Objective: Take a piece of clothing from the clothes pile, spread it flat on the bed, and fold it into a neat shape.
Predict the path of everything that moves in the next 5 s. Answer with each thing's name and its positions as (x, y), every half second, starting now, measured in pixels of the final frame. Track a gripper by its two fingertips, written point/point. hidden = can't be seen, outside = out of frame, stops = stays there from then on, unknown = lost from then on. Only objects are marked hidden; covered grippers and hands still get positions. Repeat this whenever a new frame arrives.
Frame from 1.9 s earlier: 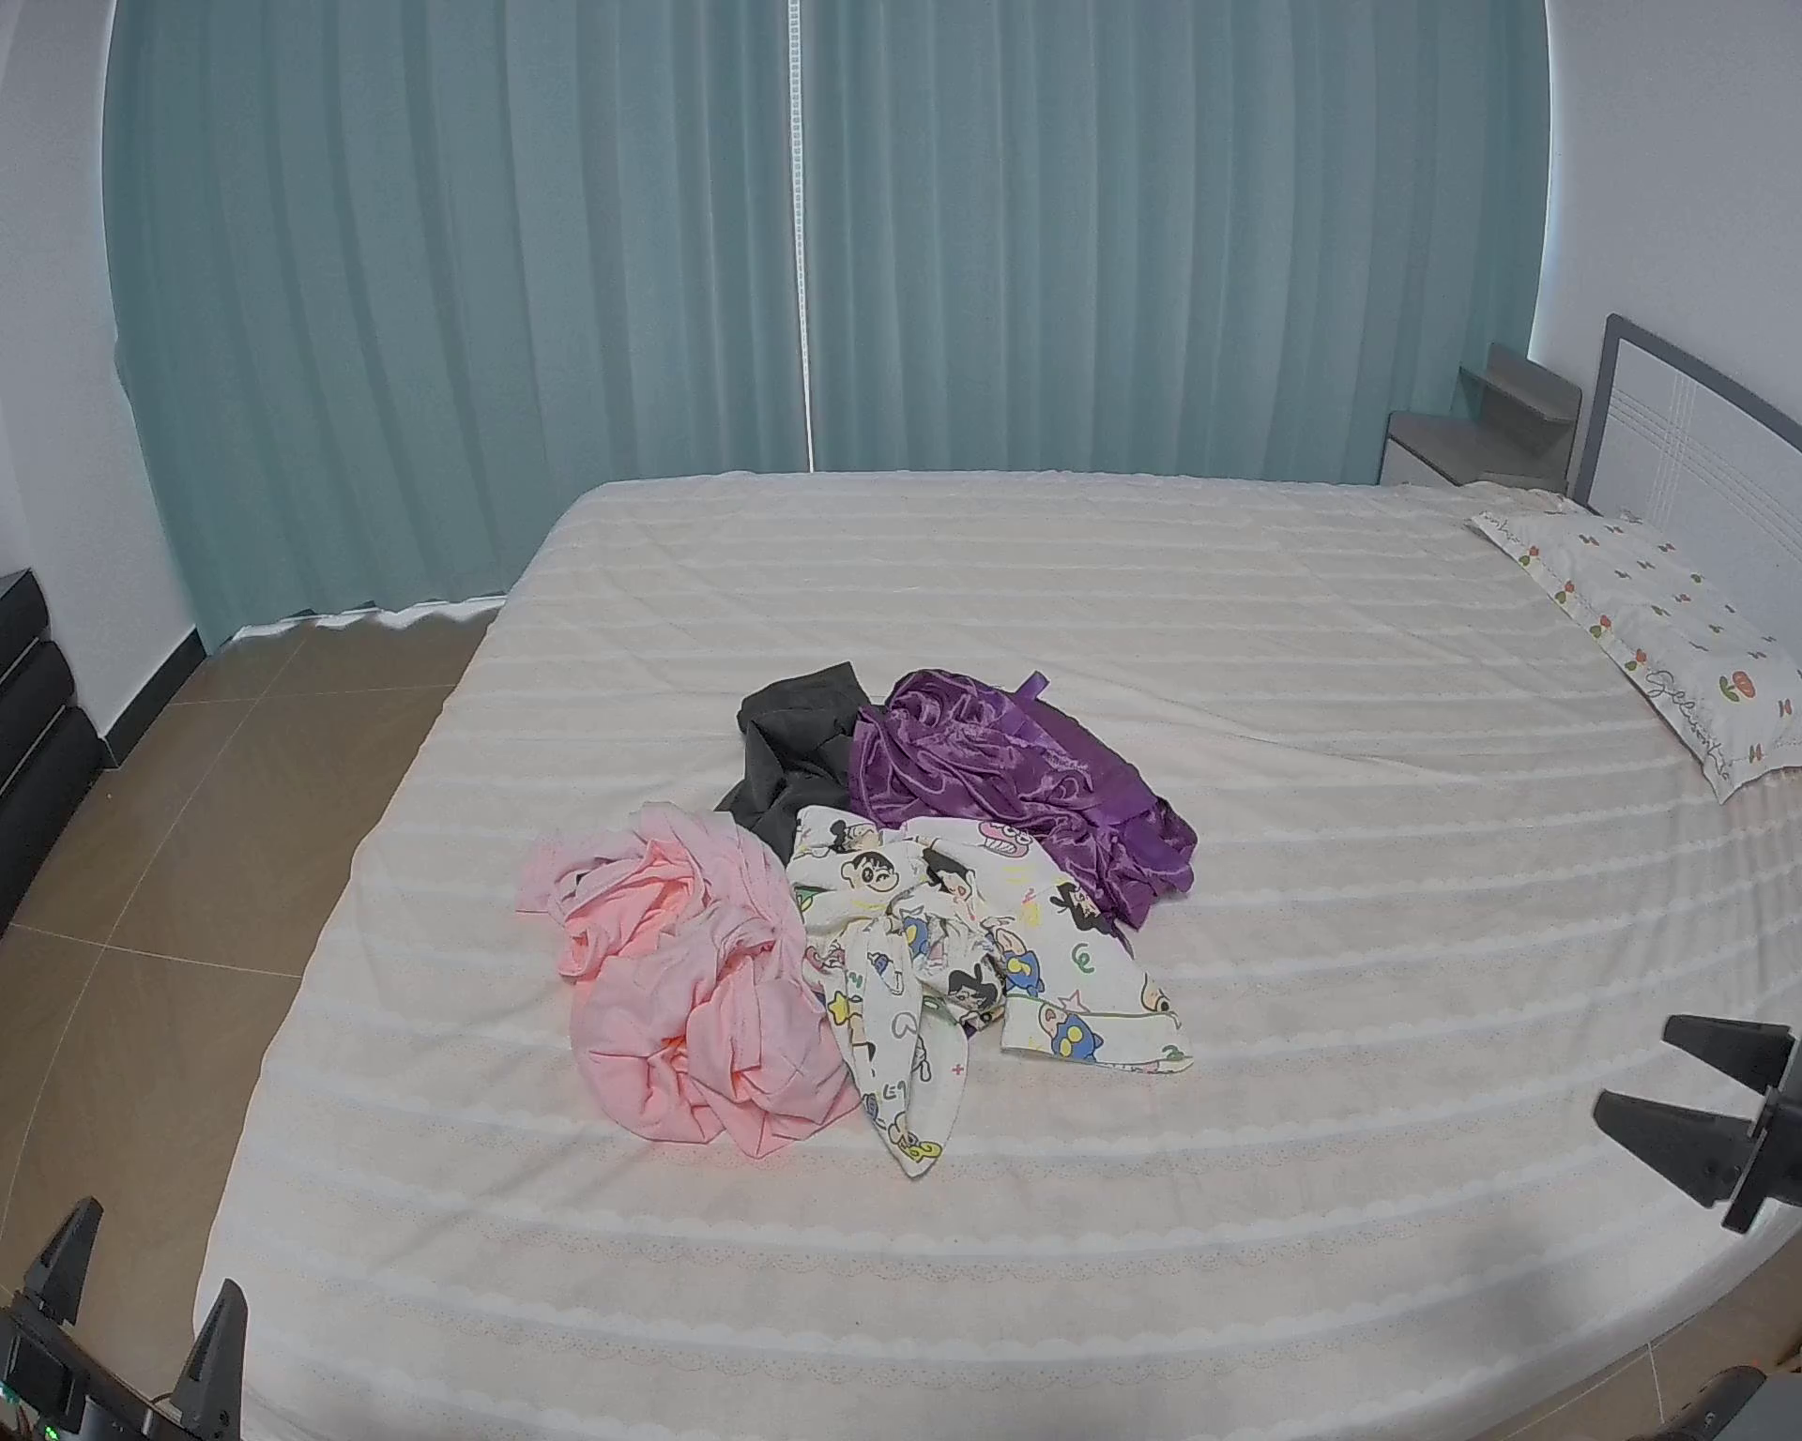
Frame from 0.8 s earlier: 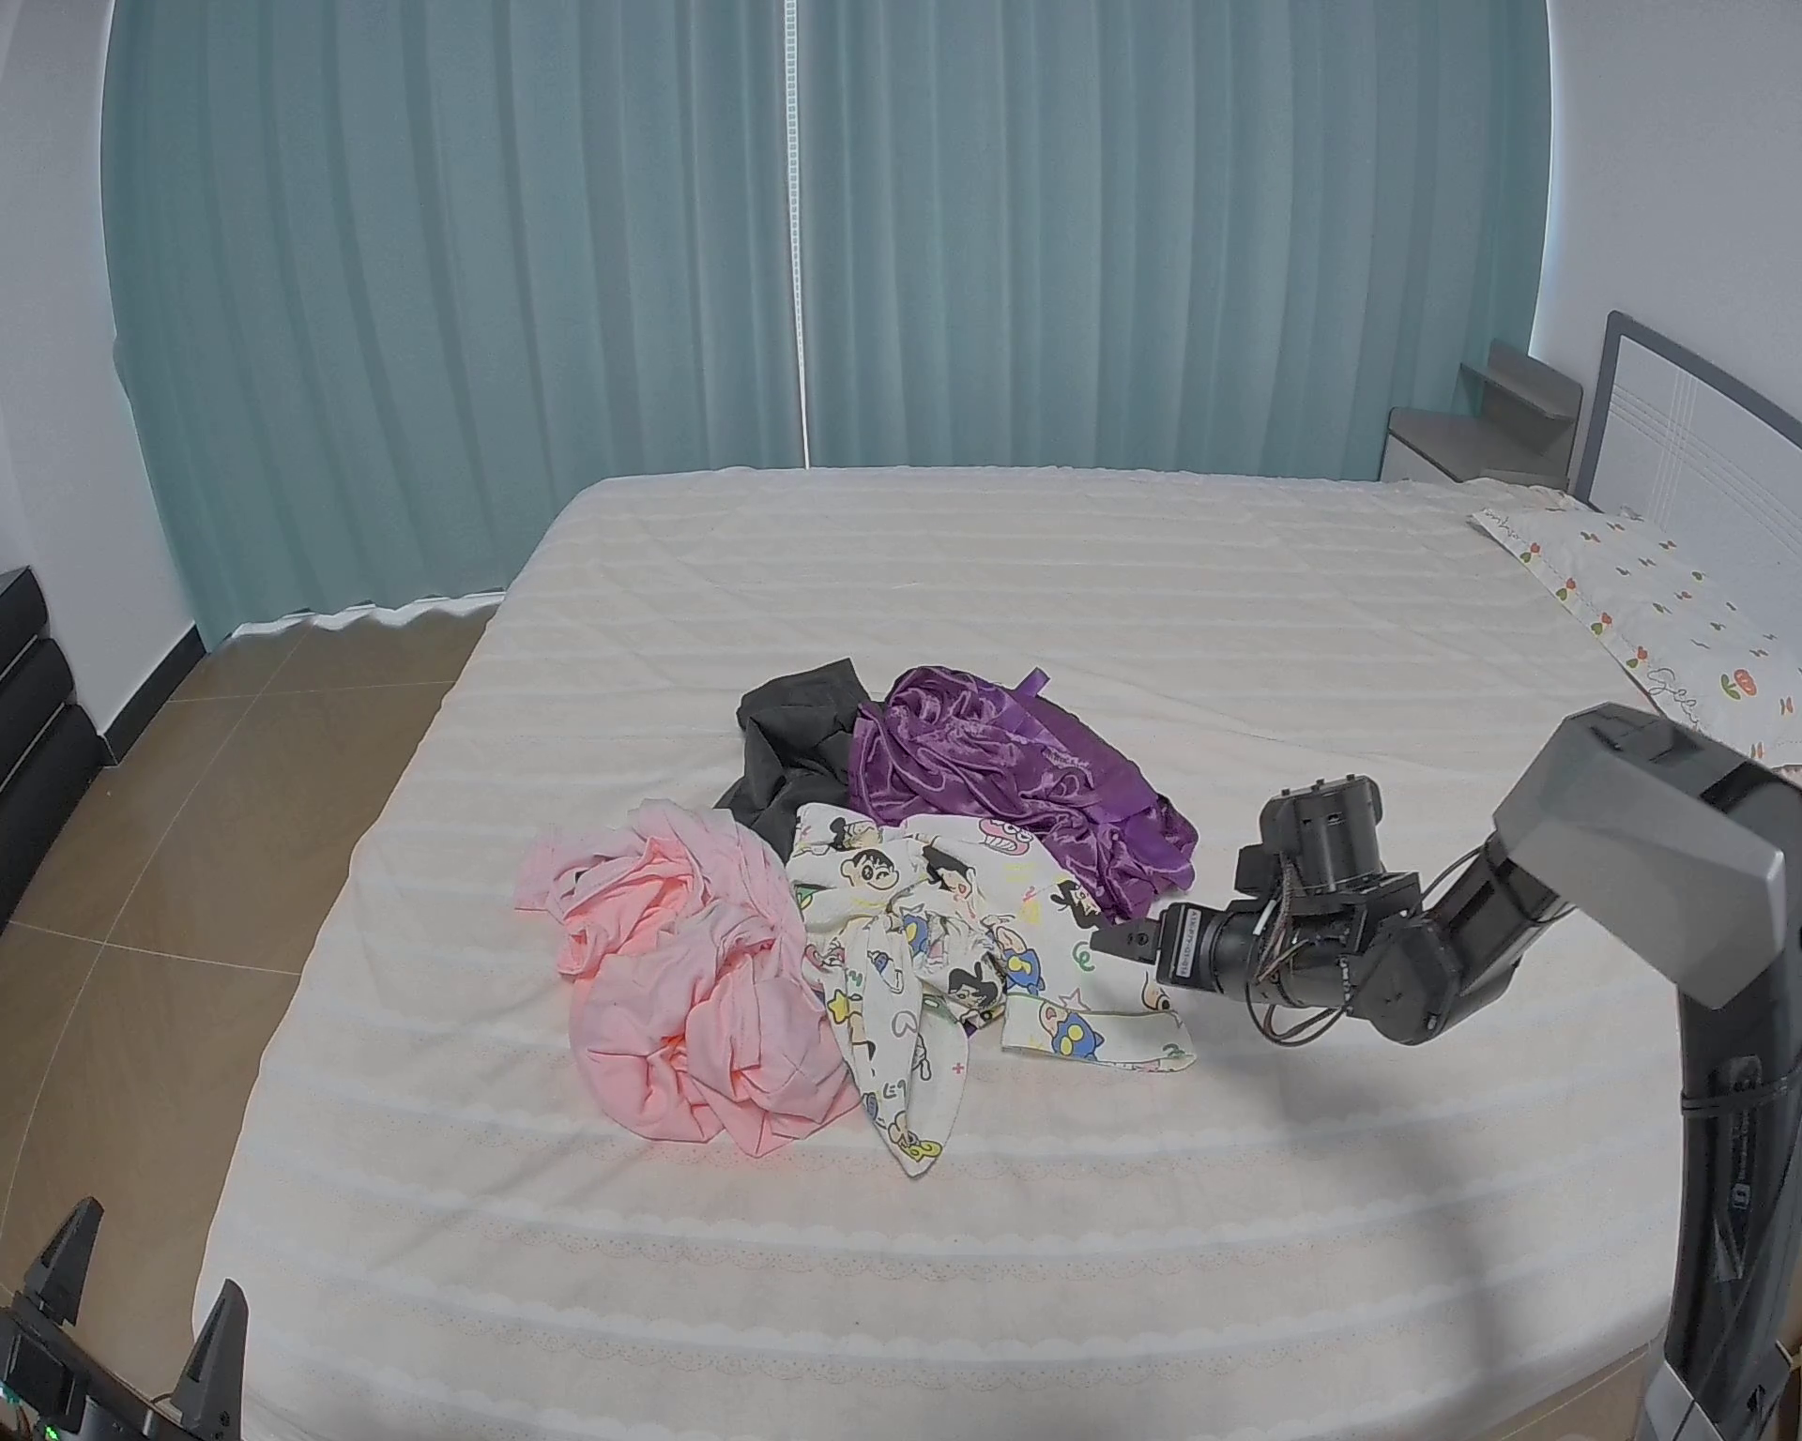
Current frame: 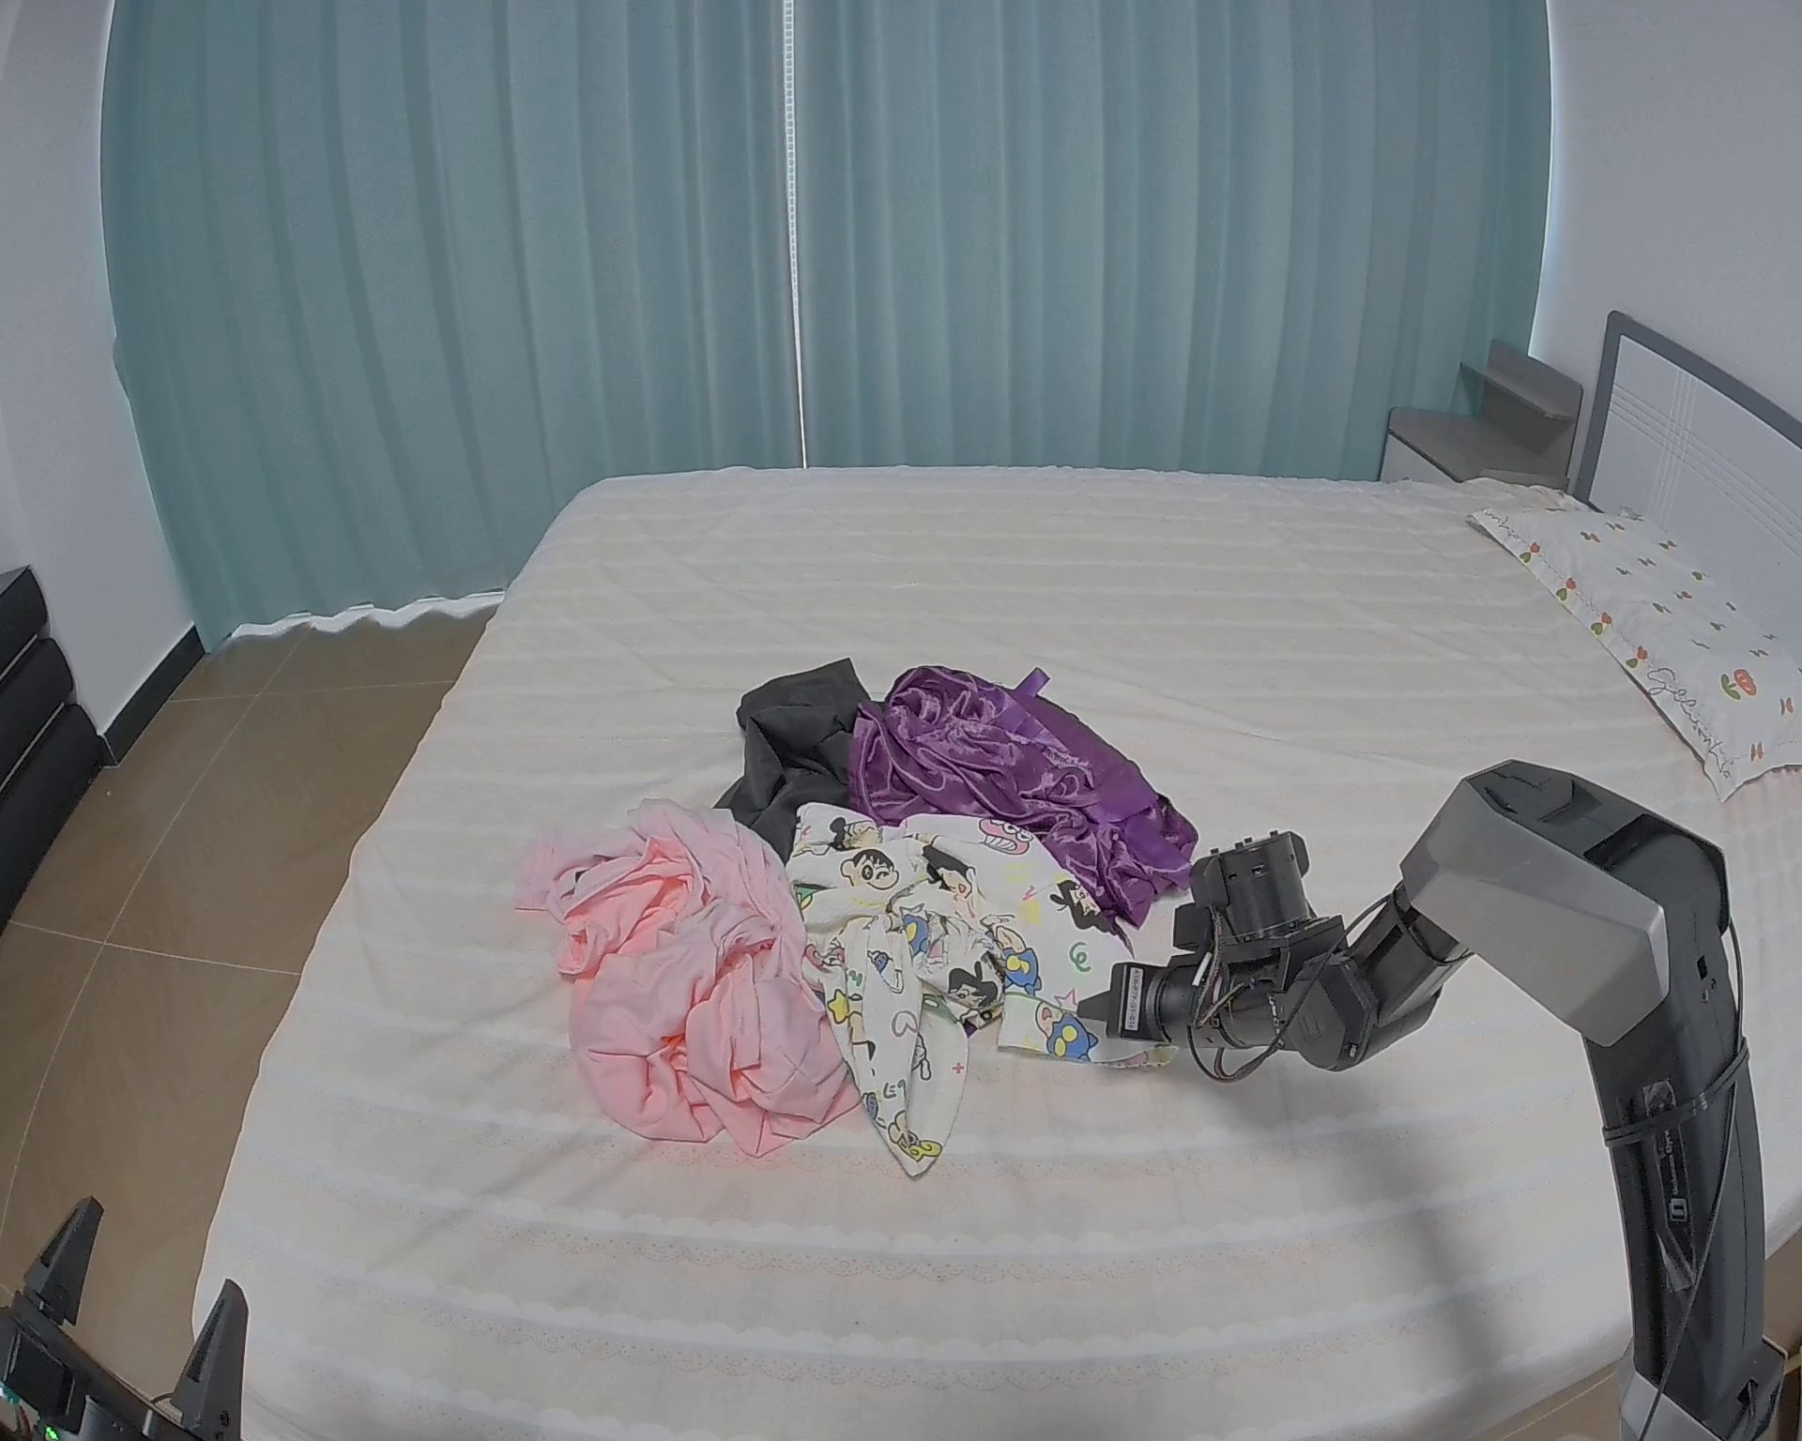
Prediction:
white cartoon-print pajama shirt: (960, 957) (966, 951) (1025, 945) (1085, 938) (1207, 992) (1355, 1098) (1359, 1032) (1306, 929) (1255, 874) (1269, 820) (1248, 795)
robot's left gripper: (100, 1205)/(232, 1284) (99, 1205)/(231, 1284) (99, 1204)/(231, 1284) (99, 1205)/(231, 1284) (99, 1204)/(232, 1284) (73, 1174)/(207, 1270) (180, 1080)/(294, 1307) (687, 1259)/outside (975, 1259)/outside (1031, 1286)/outside (1050, 1188)/(1162, 1344)
robot's right gripper: (1091, 1008)/(1113, 1011) (1119, 986)/(1123, 987) (1163, 906)/(1167, 907) (1255, 785)/(1256, 787) (1539, 713)/(1534, 714) (1689, 648)/(1680, 649) (1657, 476)/(1648, 481) (1486, 297)/(1481, 305) (1405, 302)/(1403, 310) (1414, 153)/(1412, 162) (1363, 120)/(1361, 130)

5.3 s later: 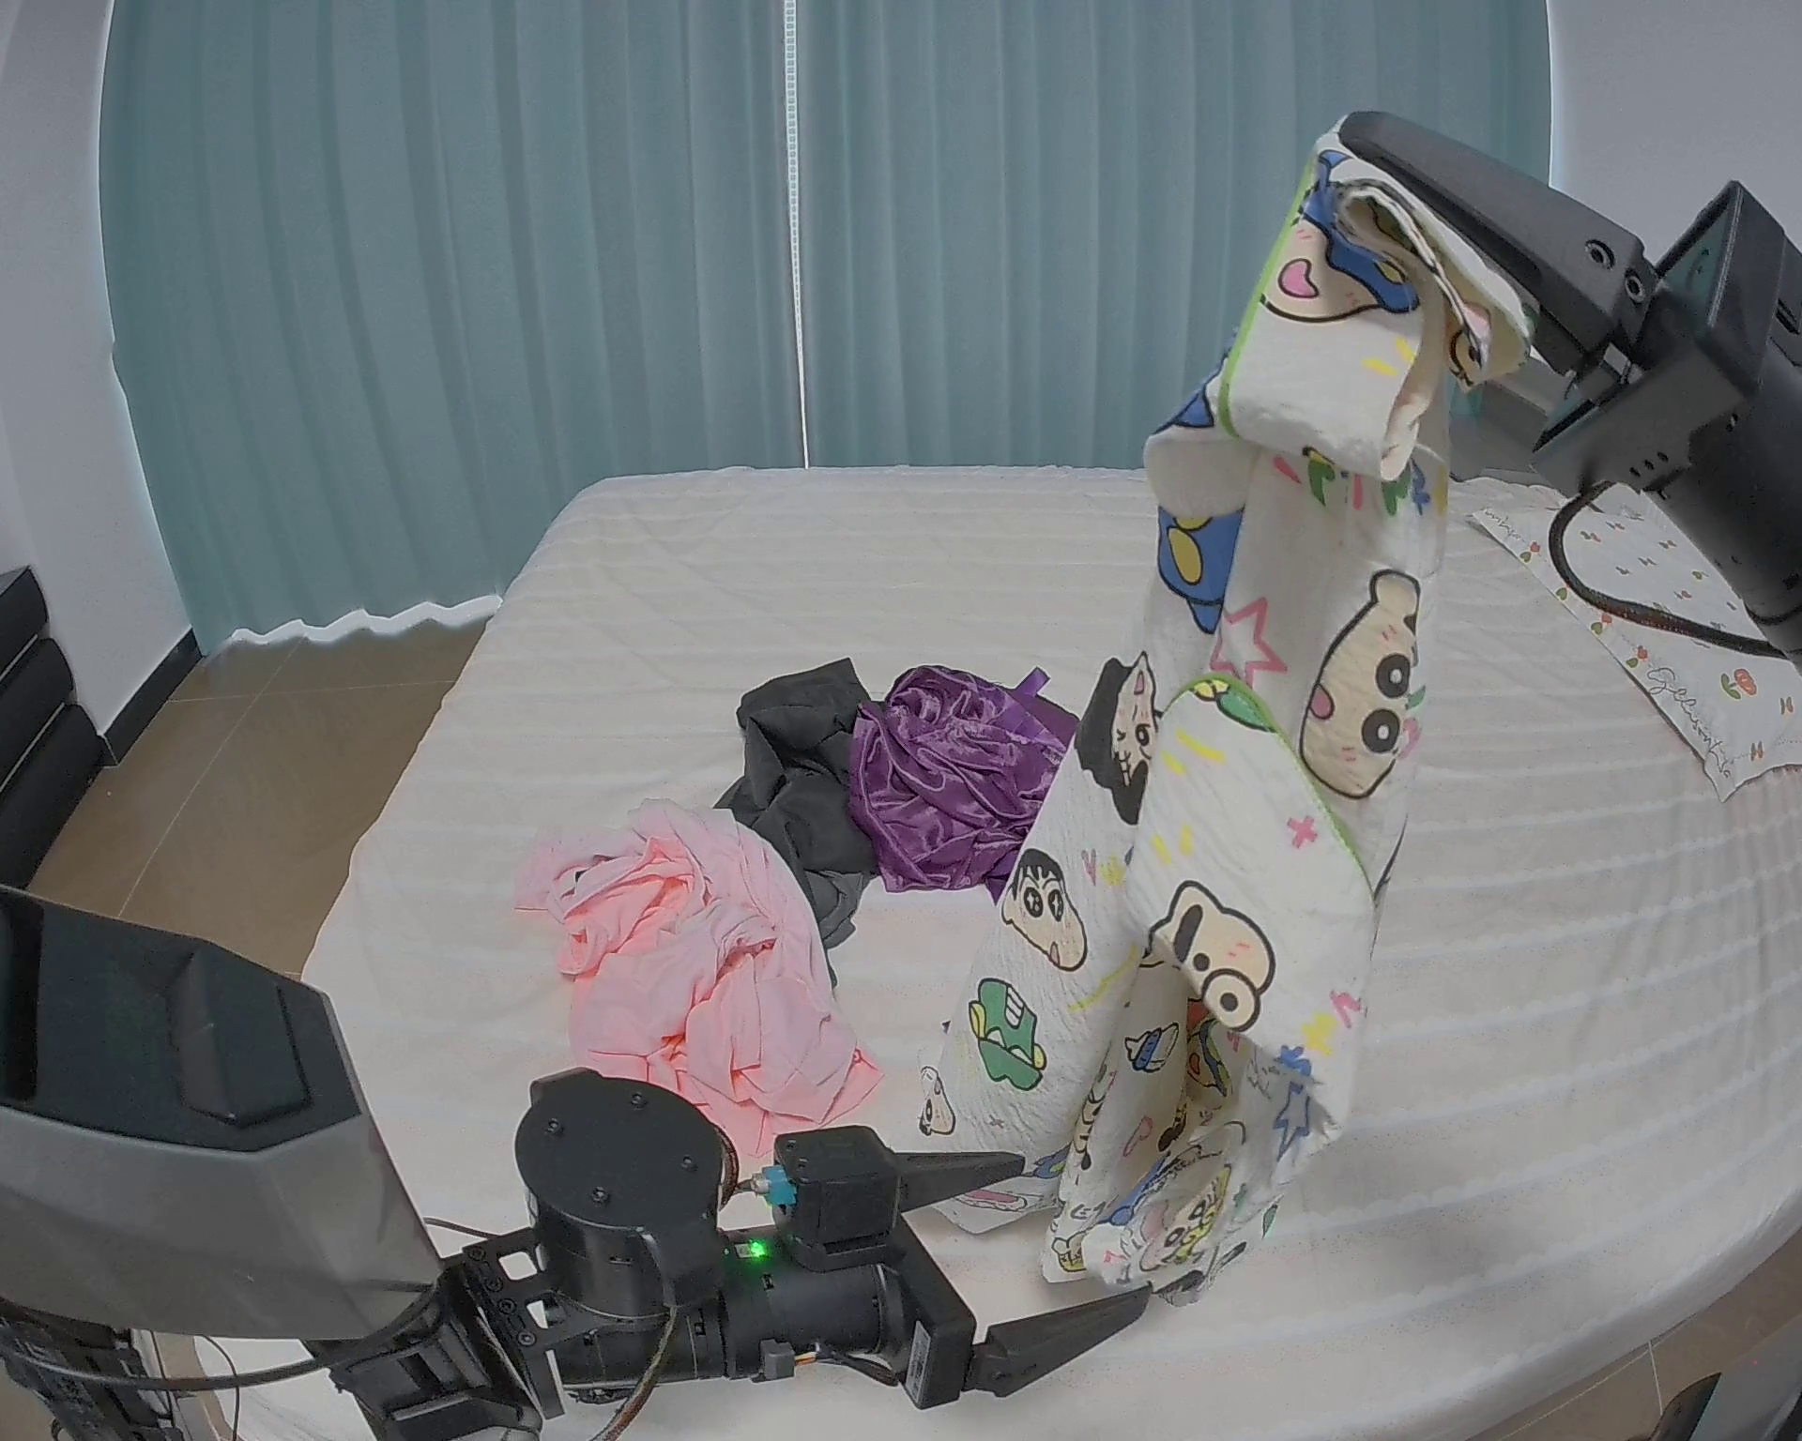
white cartoon-print pajama shirt: (1236, 780) (1201, 744) (1191, 732) (1193, 731) (1200, 774) (1198, 874) (1148, 896) (1053, 758) (1020, 675) (1054, 759) (1050, 777)
robot's left gripper: (1010, 1162)/(1135, 1284) (968, 1224)/(1078, 1333) (987, 1159)/(1099, 1255) (1035, 1117)/(1149, 1190) (1046, 1154)/(1051, 1157) (879, 1188)/(884, 1191) (652, 913)/(657, 915) (511, 466)/(517, 463) (546, 452)/(552, 449) (635, 549)/(641, 546) (660, 569)/(666, 567)
robot's right gripper: (1348, 116)/(1347, 126) (1308, 59)/(1308, 69) (1293, 67)/(1293, 77) (1293, 68)/(1294, 78) (1325, 135)/(1326, 144) (1411, 311)/(1412, 317) (1466, 420)/(1468, 425) (1462, 343)/(1464, 349) (1399, 263)/(1402, 268) (1346, 374)/(1349, 379) (1331, 406)/(1334, 411)

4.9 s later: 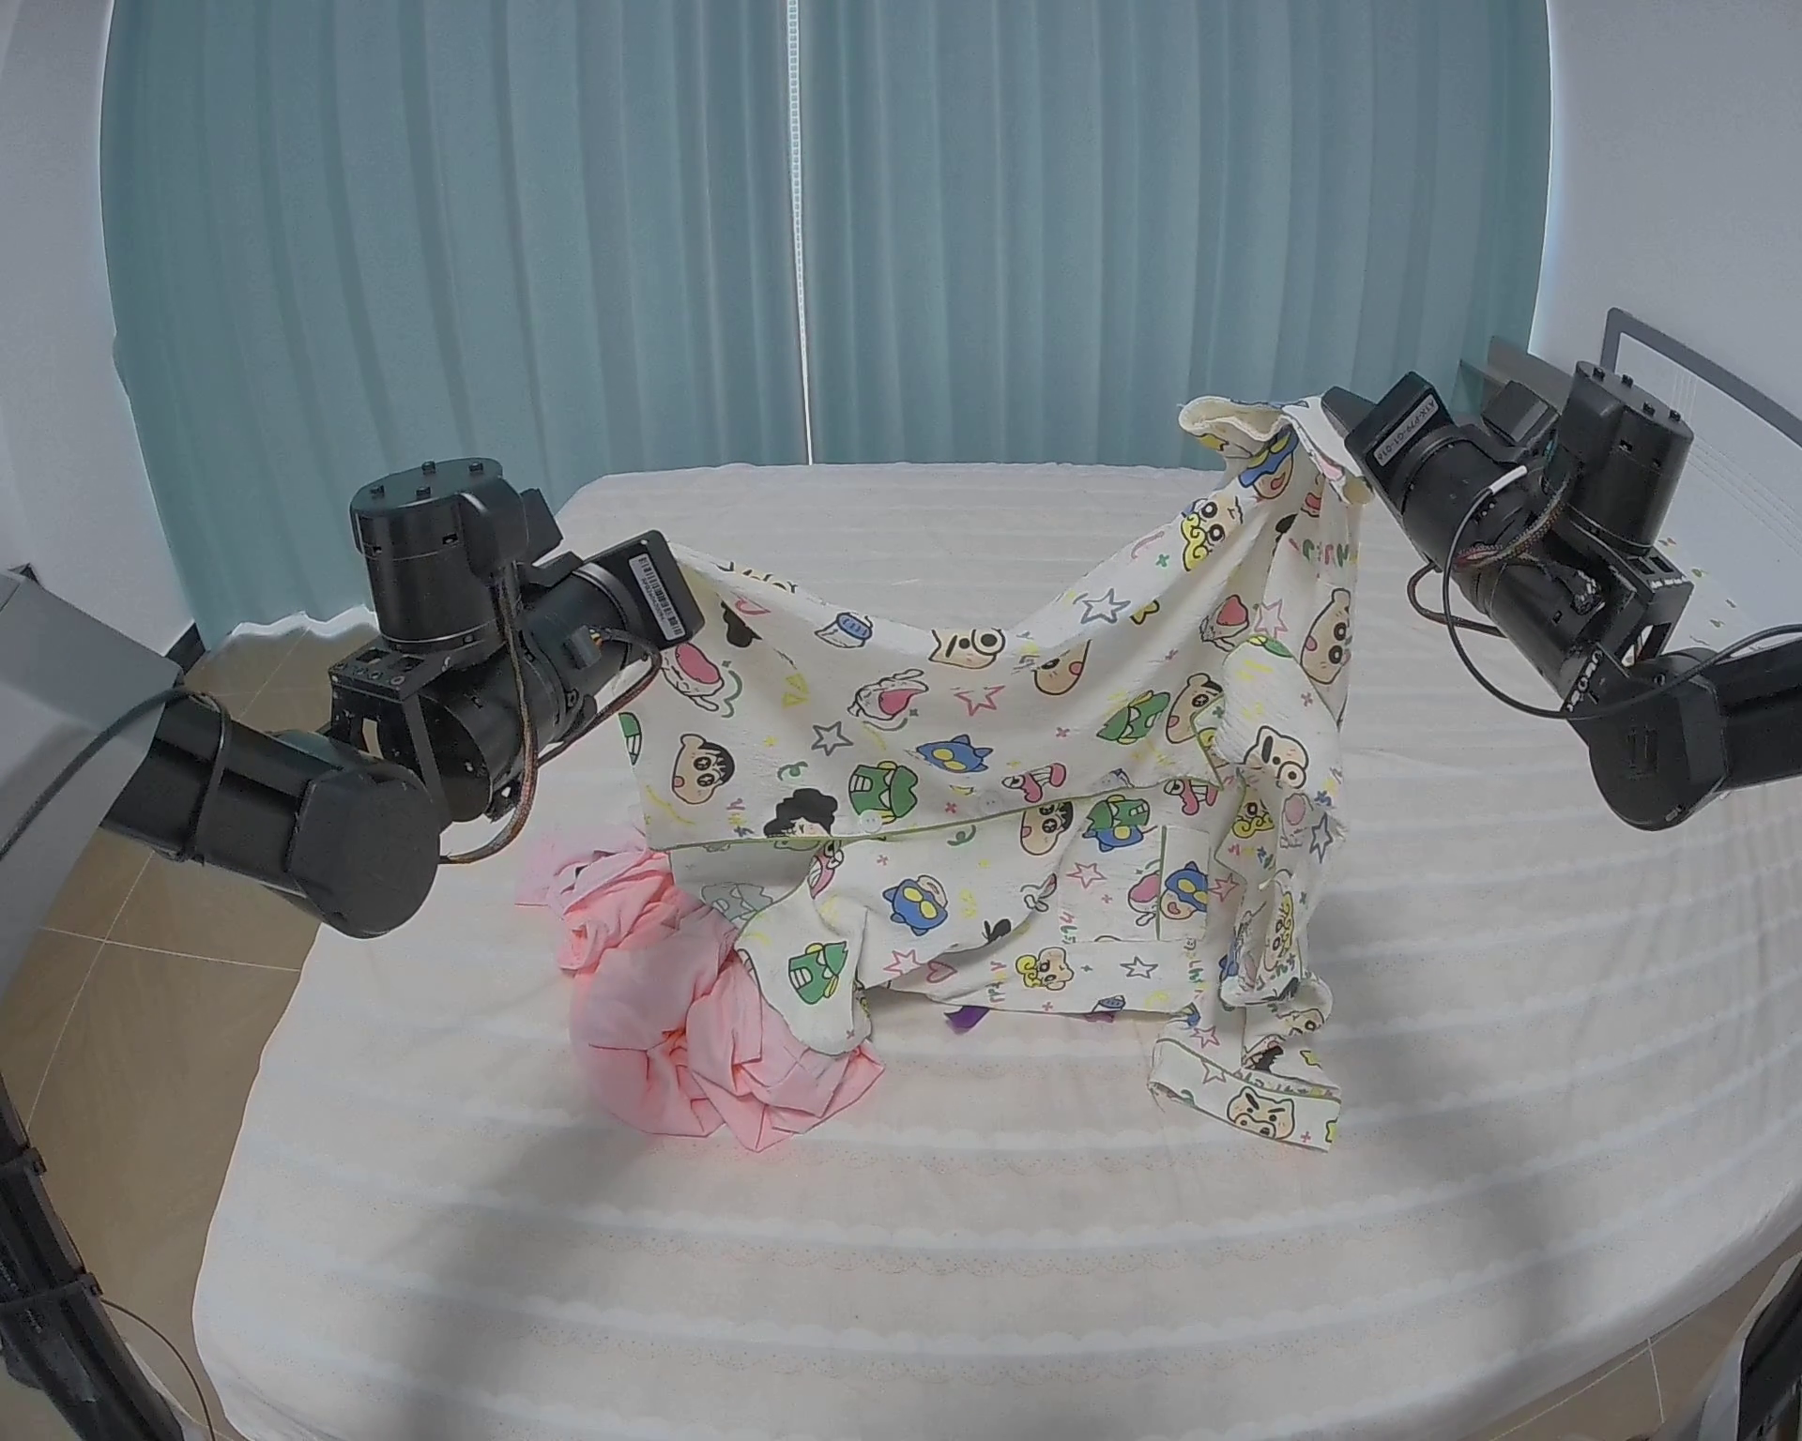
white cartoon-print pajama shirt: (1048, 780) (1062, 765) (1095, 778) (1070, 790) (1072, 828) (1080, 870) (1095, 901) (1140, 910) (1171, 959) (1199, 1017) (1198, 1055)
robot's left gripper: (658, 564)/(664, 562) (675, 594)/(681, 592) (706, 595)/(713, 593) (739, 588)/(745, 585) (825, 674)/(832, 672) (868, 716)/(875, 714) (886, 773)/(894, 772) (905, 780)/(912, 779) (817, 737)/(825, 736) (622, 614)/(631, 612) (570, 757)/(577, 756)
robot's right gripper: (1332, 403)/(1335, 408) (1342, 392)/(1346, 397) (1359, 389)/(1362, 394) (1368, 396)/(1372, 401) (1367, 506)/(1370, 511) (1384, 524)/(1387, 528) (1433, 554)/(1436, 559) (1505, 568)/(1507, 573) (1617, 501)/(1617, 506) (1784, 465)/(1781, 469) (1767, 580)/(1764, 583)

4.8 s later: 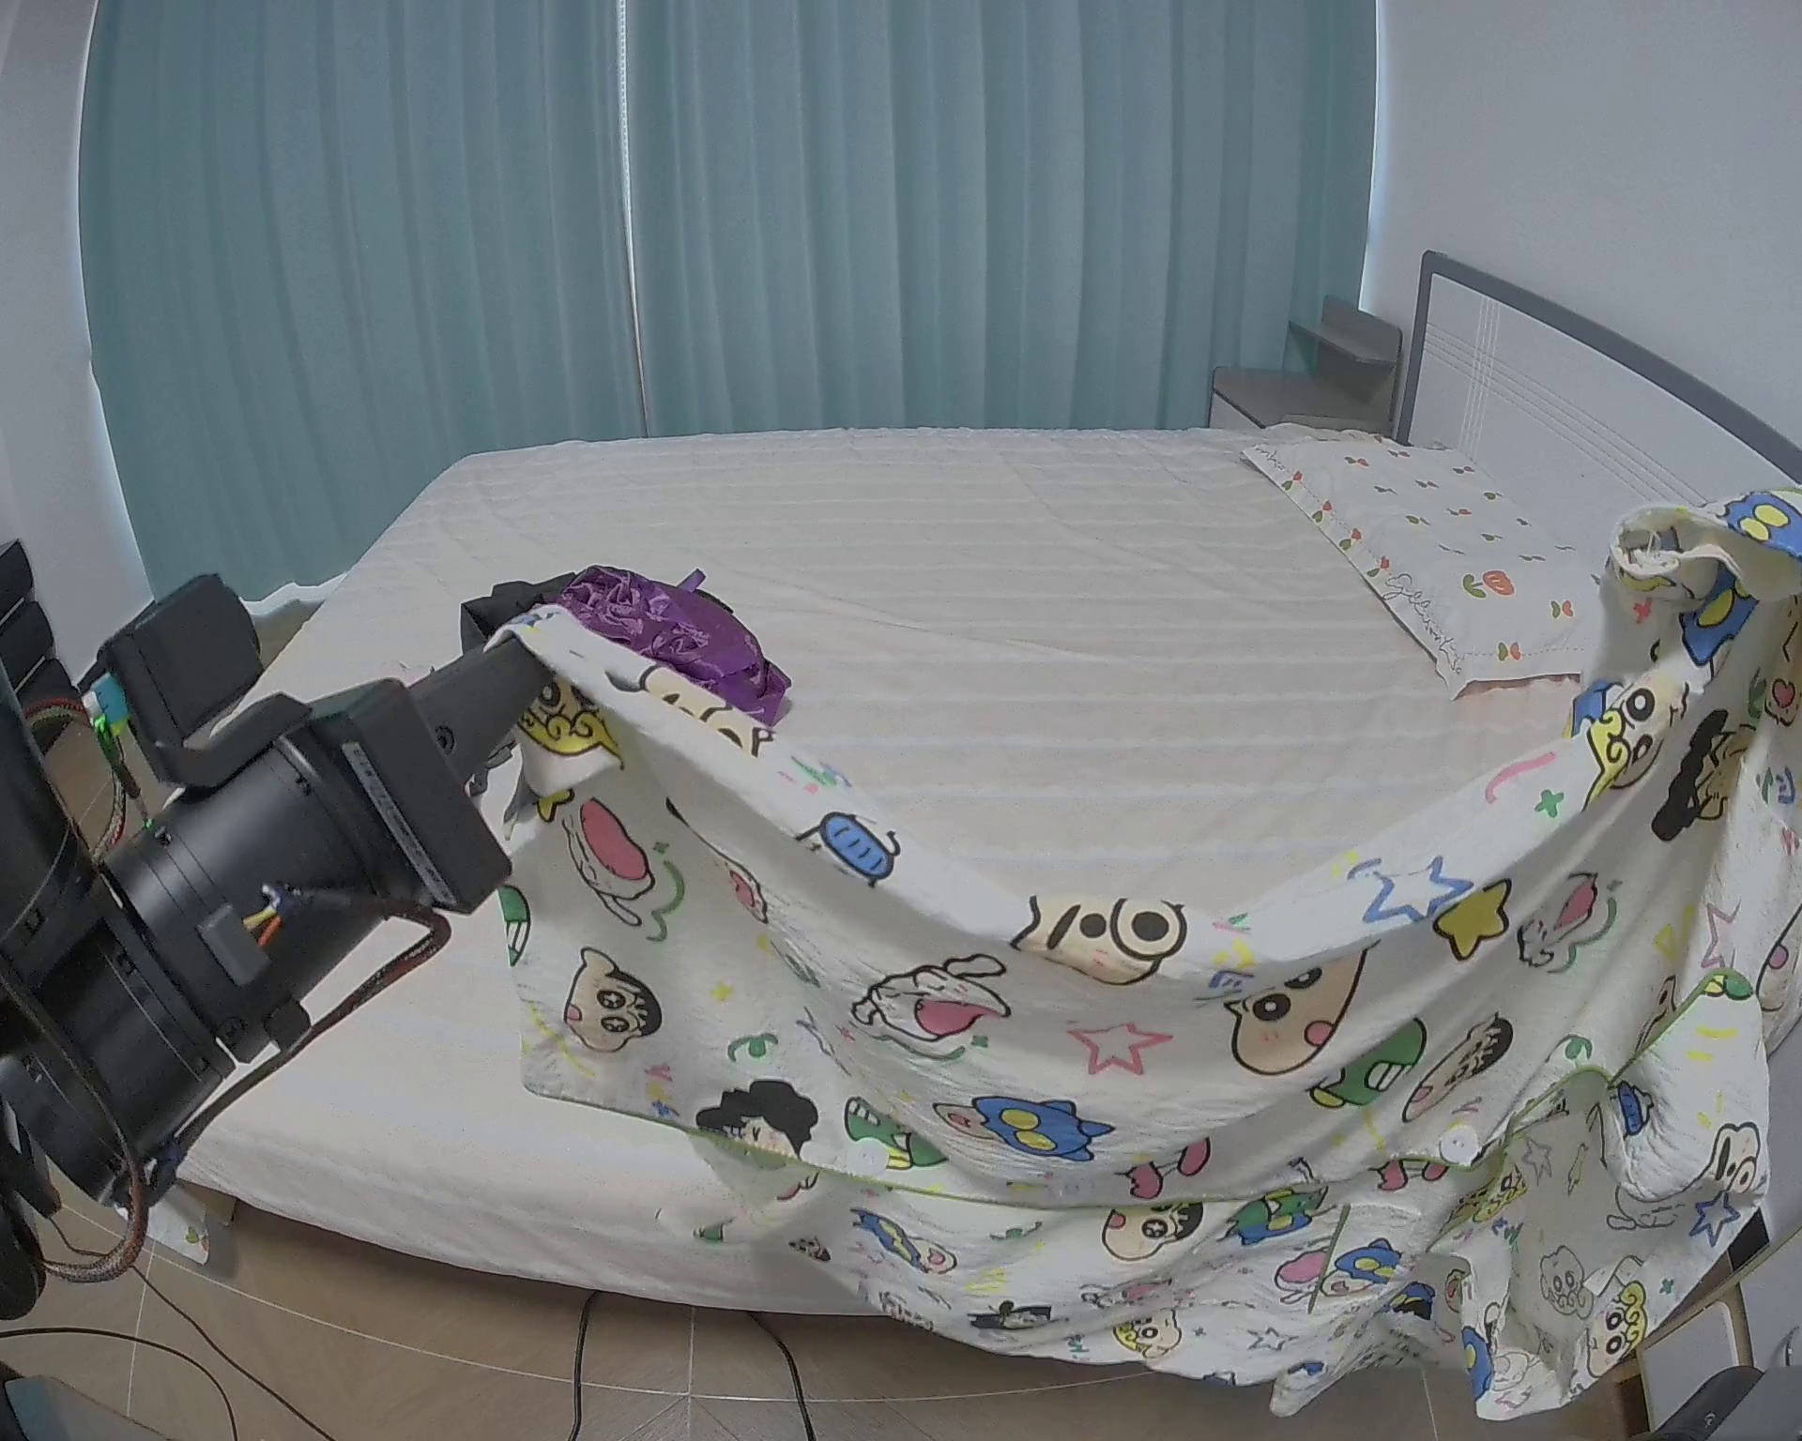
white cartoon-print pajama shirt: (1216, 1053) (1170, 1059) (1150, 1070) (1148, 1085) (1146, 1100) (1128, 1113) (1111, 1132) stops
robot's left gripper: (553, 658)/(561, 657) (641, 793)/(649, 792) (757, 697)/(764, 694) (784, 671)/(791, 669) (828, 732)/(834, 731) (805, 771)/(811, 770) (740, 802)/(797, 787) (637, 813)/(743, 777) (612, 893)/(719, 843) (642, 977)/(733, 895) (652, 999)/(740, 916)
robot's right gripper: outside (1679, 626)/(1678, 629) (1599, 539)/(1601, 542) (1545, 536)/(1547, 539) (1460, 595)/(1462, 598) (1390, 680)/(1393, 682) (1301, 699)/(1357, 746) (1376, 687)/(1424, 764) (1409, 851)/(1463, 914) (1423, 1001)/(1482, 1027) (1394, 1059)/(1454, 1083)

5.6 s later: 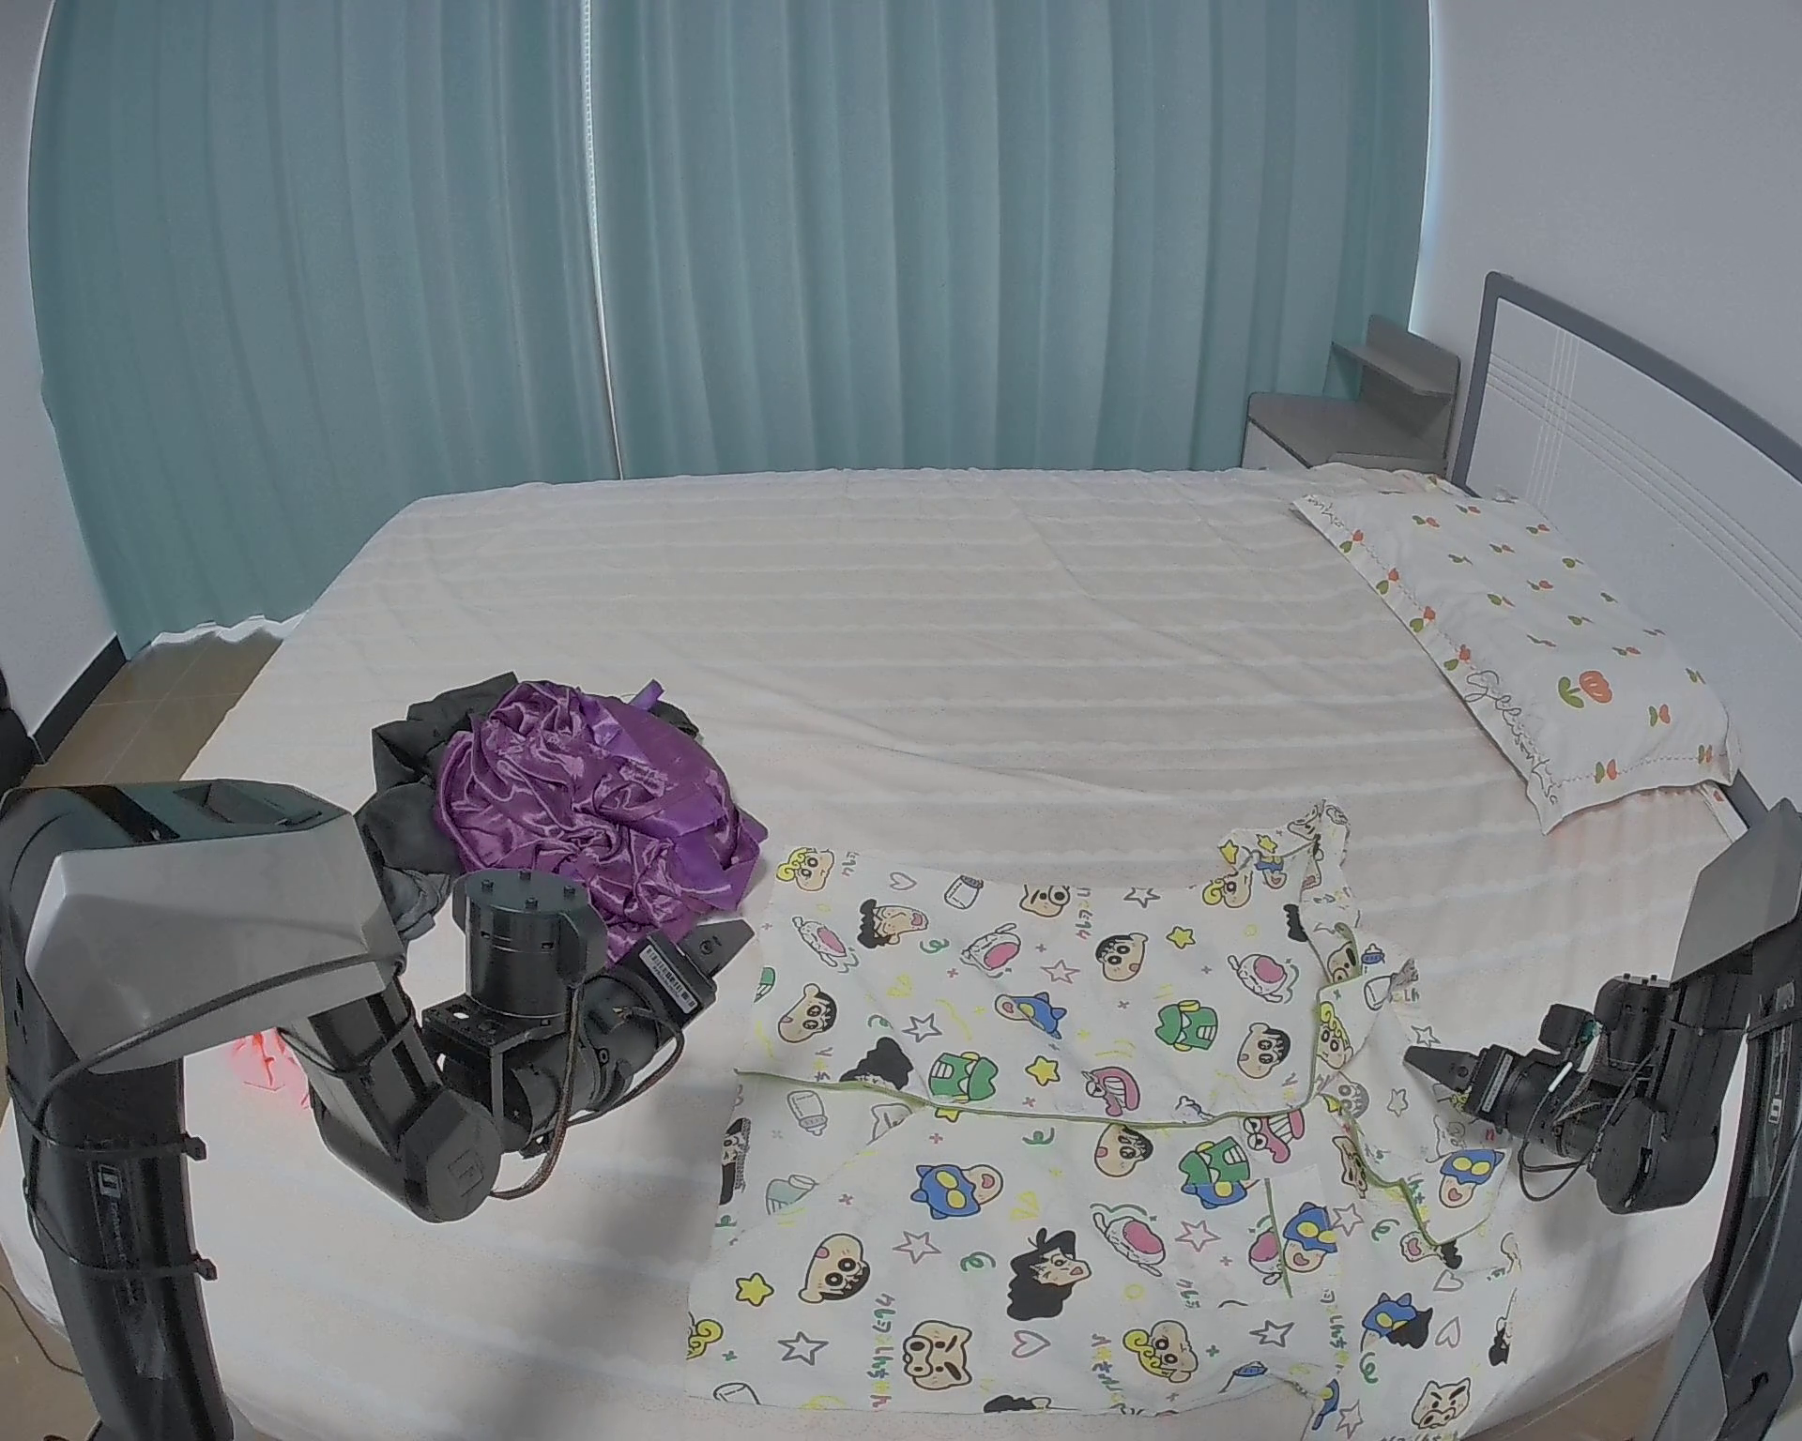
robot's right gripper: (1412, 1052)/(1472, 1078) (1435, 1061)/(1447, 1066) (1445, 1067)/(1448, 1068) (1447, 1066)/(1456, 1071) (1420, 1062)/(1473, 1087) (1445, 1085)/(1448, 1086) (1485, 1073)/(1487, 1074) (1519, 1046)/(1522, 1048) (1445, 1058)/(1500, 1074) (1446, 1080)/(1459, 1084) (1493, 1052)/(1496, 1054)

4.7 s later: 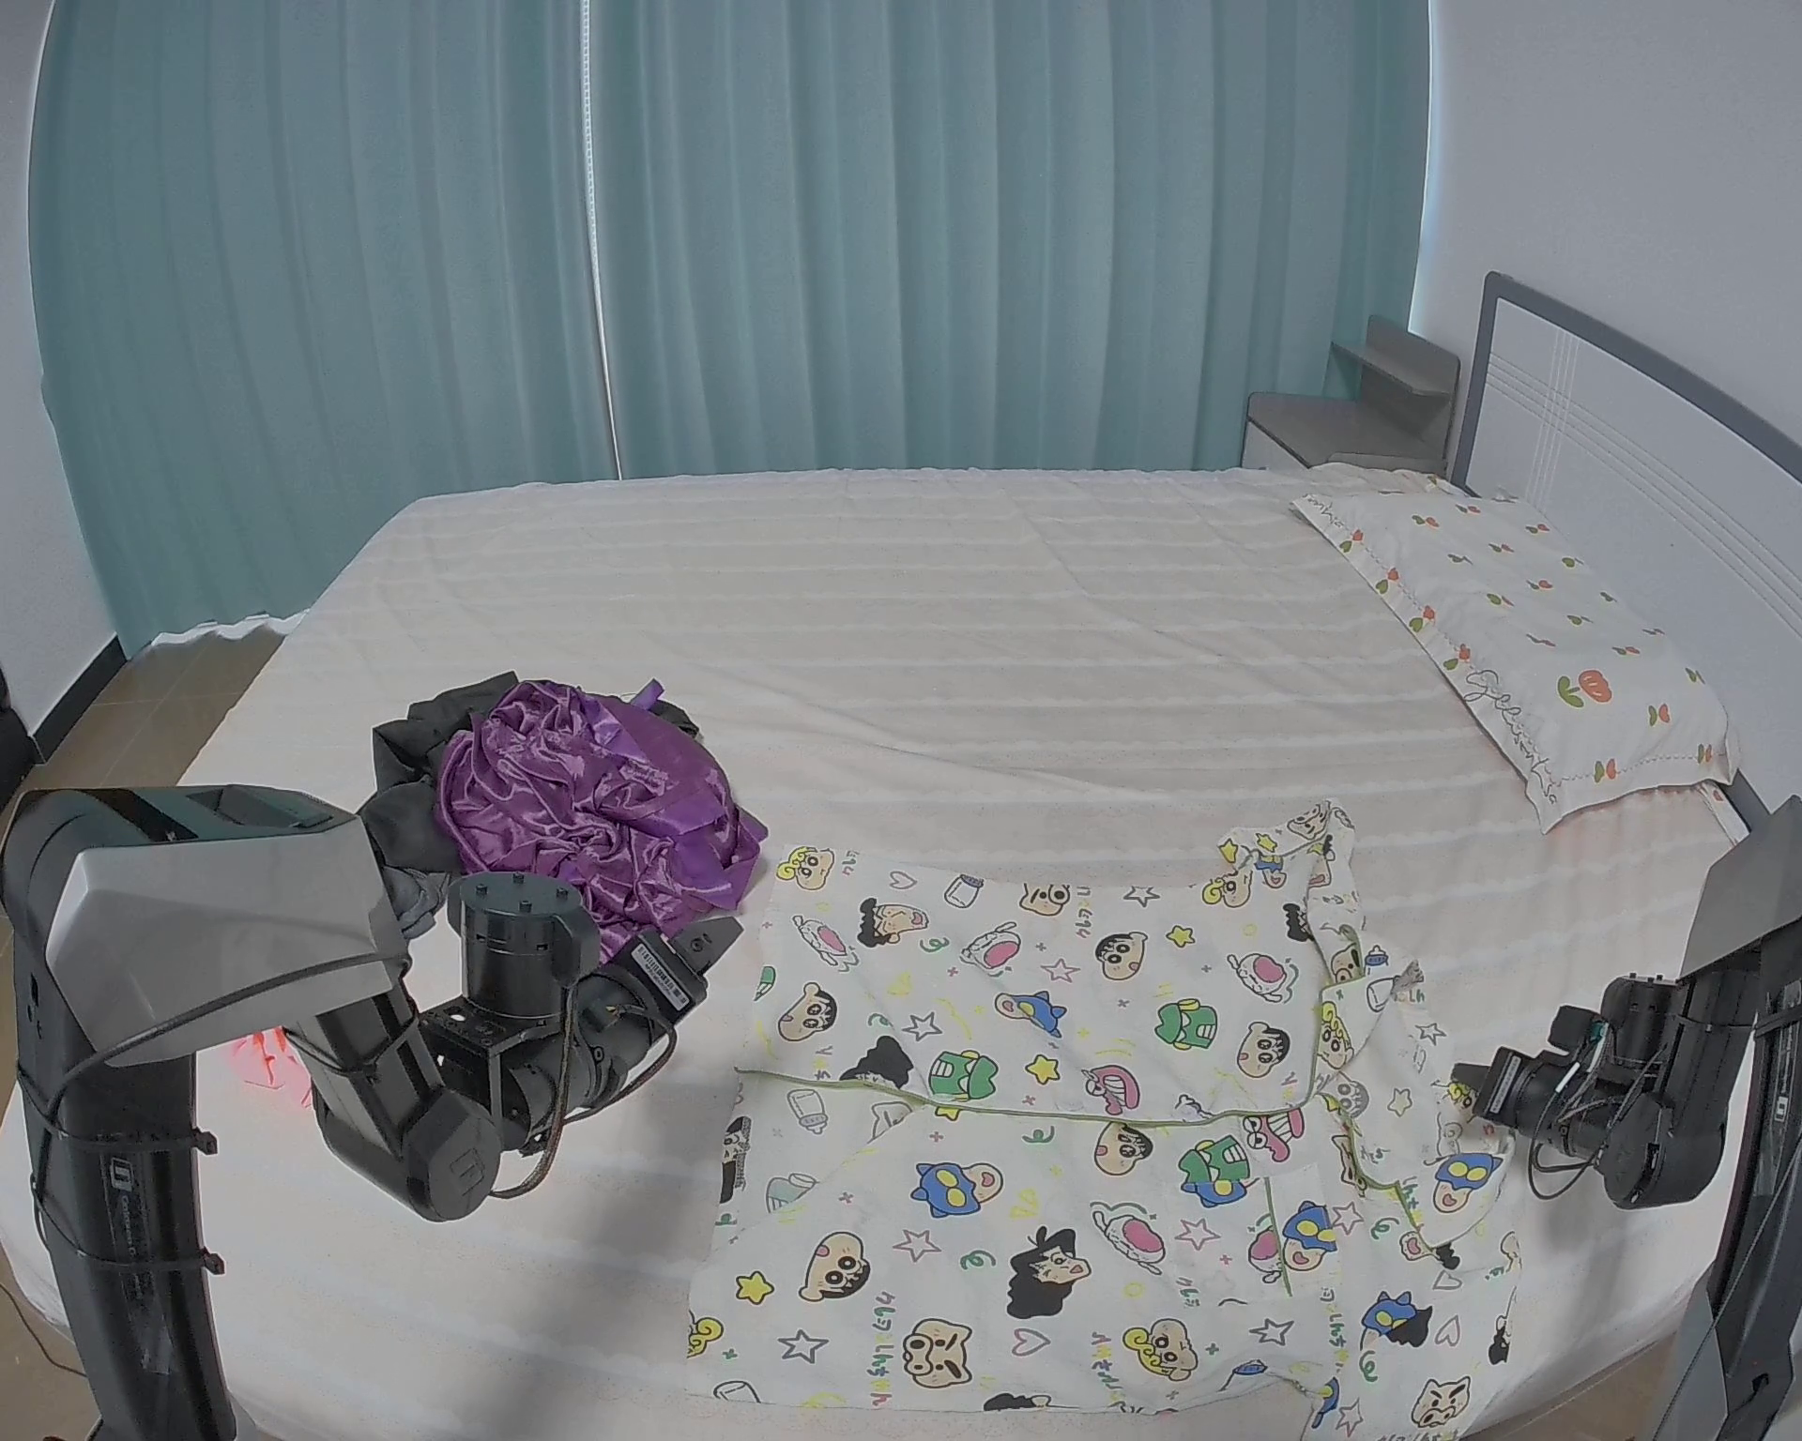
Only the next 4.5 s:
robot's left gripper: (644, 1011)/(730, 930) (636, 1009)/(722, 929) (638, 1019)/(724, 940) (638, 1062)/(739, 1003) (646, 1183)/(768, 1178) (696, 1252)/(827, 1266) (754, 1236)/(886, 1242) (825, 1272)/(954, 1315) (787, 1328)/(913, 1373) (805, 1238)/(935, 1232)
robot's right gripper: (1460, 1063)/(1463, 1064) (1528, 1039)/(1531, 1040) (1555, 1019)/(1558, 1020) (1561, 1009)/(1564, 1011) (1539, 986)/(1541, 988) (1527, 992)/(1529, 994) stops

